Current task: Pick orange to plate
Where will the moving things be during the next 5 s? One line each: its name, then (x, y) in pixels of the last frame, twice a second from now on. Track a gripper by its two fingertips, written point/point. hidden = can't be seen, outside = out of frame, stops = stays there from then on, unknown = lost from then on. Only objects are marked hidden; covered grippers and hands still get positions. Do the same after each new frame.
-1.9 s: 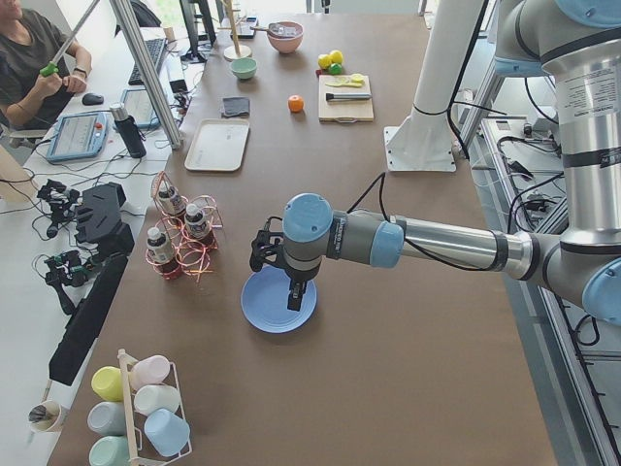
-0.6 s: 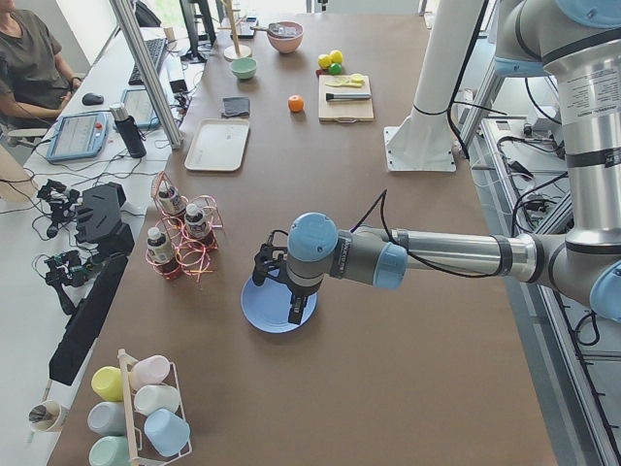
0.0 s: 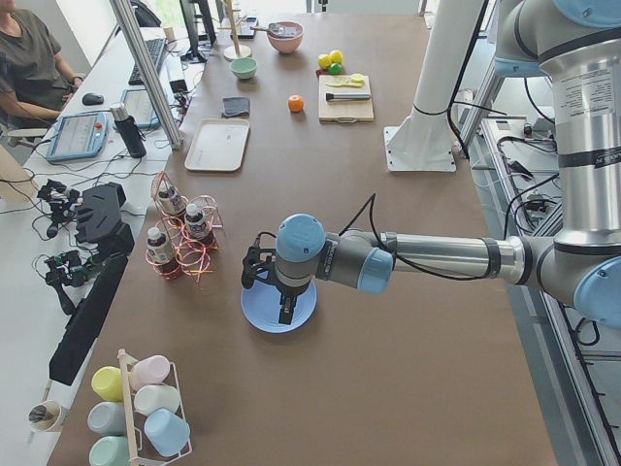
robot's left gripper: (285, 316)/(292, 282) (285, 322)/(291, 288) (295, 328)/(301, 294) (303, 328)/(307, 294) (304, 329)/(308, 296) (307, 332)/(311, 298) (305, 340)/(309, 306) (274, 351)/(280, 318) (272, 343)/(279, 313) (274, 344)/(280, 319) (276, 335)/(278, 328)

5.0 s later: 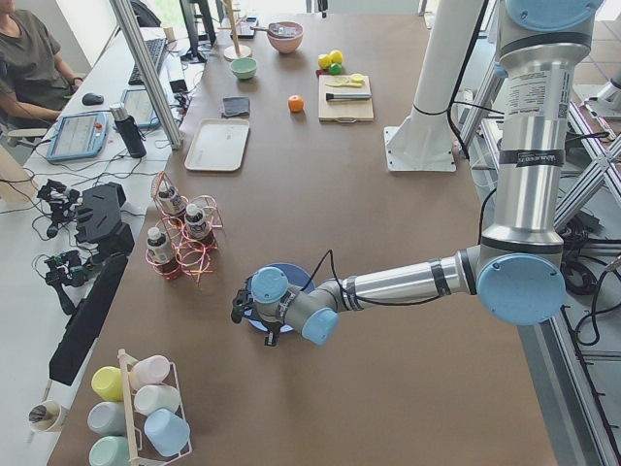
blue plate: (278, 298) (285, 250) (292, 202) (304, 167) (319, 146) (327, 141) stops
orange fruit: (296, 103) (296, 103) (296, 103) (296, 103) (296, 103) (296, 103) (296, 103) (296, 103) (300, 106) (314, 119) hidden
robot's left gripper: (276, 336)/(278, 327) (274, 304)/(275, 302) (286, 231)/(286, 230) (305, 182)/(305, 181) (328, 163)/(327, 162) (336, 158)/(336, 157) (336, 159)/(336, 158) (334, 162)/(332, 154) (330, 168)/(325, 151) (323, 178)/(320, 159) (319, 183)/(316, 164)
robot's right gripper: (323, 16)/(319, 9) (310, 16)/(308, 9) (301, 35)/(301, 28) (301, 65)/(301, 56) (299, 88)/(300, 78) (293, 99)/(294, 88) (291, 106)/(292, 94) (291, 109)/(291, 98) (290, 107)/(291, 99) (306, 123)/(308, 114) (322, 139)/(324, 129)

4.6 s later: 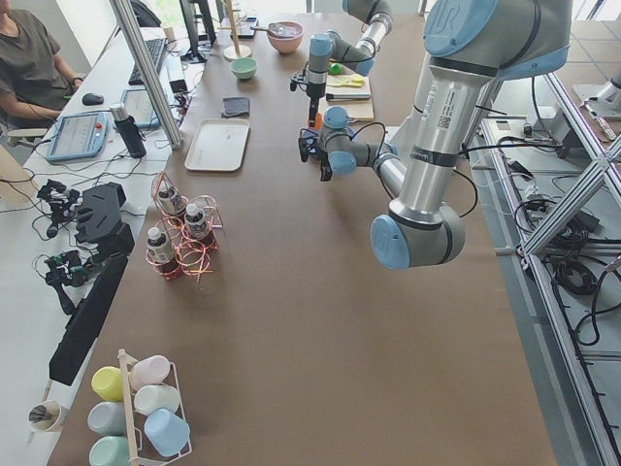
orange fruit: (315, 120) hidden hidden (332, 137) stops
robot's left gripper: (322, 180)/(319, 161) (319, 183)/(316, 164) (319, 183)/(316, 163) (310, 192)/(307, 172) (285, 233)/(286, 209) (274, 276)/(279, 247) (276, 313)/(282, 280) (273, 343)/(281, 308) (274, 345)/(281, 309) (270, 341)/(278, 305) (266, 335)/(276, 300)
robot's right gripper: (309, 125)/(311, 117) (323, 140)/(325, 130) (326, 142)/(327, 131) (315, 115)/(317, 103) (299, 59)/(297, 49) (299, 19)/(295, 12) (307, 9)/(303, 2) (308, 8)/(305, 2) (307, 8)/(303, 1) stops

